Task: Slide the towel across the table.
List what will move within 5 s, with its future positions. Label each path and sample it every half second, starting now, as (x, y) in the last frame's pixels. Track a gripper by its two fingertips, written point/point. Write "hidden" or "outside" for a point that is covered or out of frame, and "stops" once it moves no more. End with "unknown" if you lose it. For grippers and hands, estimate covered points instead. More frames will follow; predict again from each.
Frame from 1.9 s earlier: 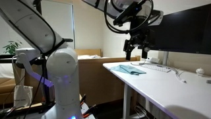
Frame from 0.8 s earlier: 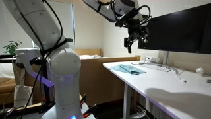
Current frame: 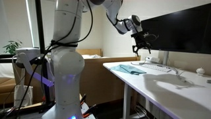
gripper: (150, 54)/(139, 57) (142, 57)/(132, 58) (136, 60)/(128, 59) (130, 64)/(123, 63) (131, 63)/(124, 63) (130, 62)/(123, 63) (130, 66)/(123, 66) (130, 67)/(123, 68) (129, 69)/(124, 69) (128, 70)/(126, 70) (127, 70)/(126, 70)

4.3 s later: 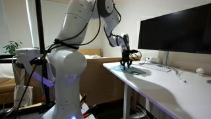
light blue towel: (128, 69) (128, 69) (128, 69) (128, 69) (127, 69) (125, 68) (120, 66) (116, 65) (116, 64) (120, 64) (129, 66)
gripper: (129, 69)/(125, 70) (127, 70)/(126, 70) (127, 70)/(126, 70) (127, 70)/(126, 70) (127, 69)/(126, 70) (126, 68)/(125, 68) (121, 67)/(120, 67) (117, 65)/(117, 65) (116, 64)/(115, 65) (121, 65)/(120, 65) (129, 66)/(129, 66)

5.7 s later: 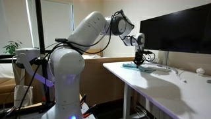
light blue towel: (138, 68) (146, 71) (153, 74) (164, 78) (180, 84) (193, 90) (202, 96) (208, 100) hidden hidden hidden
gripper: (138, 69)/(138, 69) (145, 71)/(144, 71) (152, 74)/(151, 74) (163, 78)/(162, 78) (178, 83)/(176, 83) (200, 88)/(198, 88) outside outside outside outside outside

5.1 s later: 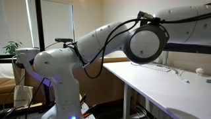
light blue towel: hidden (210, 105) (206, 100) (202, 95) (197, 90) (187, 86) (177, 81) (168, 78) (160, 75) (150, 72) (138, 69)
white cable: (178, 74) (178, 74) (178, 74) (178, 74) (178, 74) (178, 74) (178, 73) (177, 72) (176, 71) (174, 71) (175, 73)
gripper: outside outside outside outside (209, 94)/(208, 94) (190, 87)/(190, 87) (176, 81)/(176, 81) (168, 78)/(168, 78) (159, 75)/(159, 75) (149, 72)/(150, 72) (138, 69)/(139, 69)

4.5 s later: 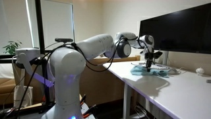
light blue towel: (149, 71) (138, 69) (124, 66) (113, 66) (107, 66) (111, 65) (118, 64) (123, 64) (127, 64) (132, 65) (135, 66)
white cable: (174, 71) (175, 73) (177, 74) stops
gripper: (149, 72)/(149, 72) (138, 69)/(138, 69) (125, 67)/(125, 66) (112, 65)/(112, 65) (107, 65)/(107, 65) (112, 65)/(112, 65) (120, 65)/(119, 64) (125, 65)/(124, 65) (129, 65)/(128, 65) (133, 66)/(132, 66) (136, 67)/(135, 67)

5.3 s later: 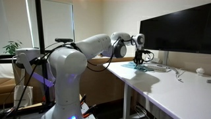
light blue towel: (137, 67) (144, 68) (149, 69) (149, 69) (154, 71) (160, 73) (170, 77) (179, 80) (186, 82) (194, 85) (200, 87)
gripper: (138, 67)/(137, 67) (145, 69)/(144, 69) (151, 69)/(150, 69) (150, 70)/(149, 69) (154, 72)/(153, 72) (159, 73)/(158, 73) (169, 77)/(168, 76) (180, 81)/(179, 80) (183, 82)/(182, 82) (193, 86)/(191, 85) outside

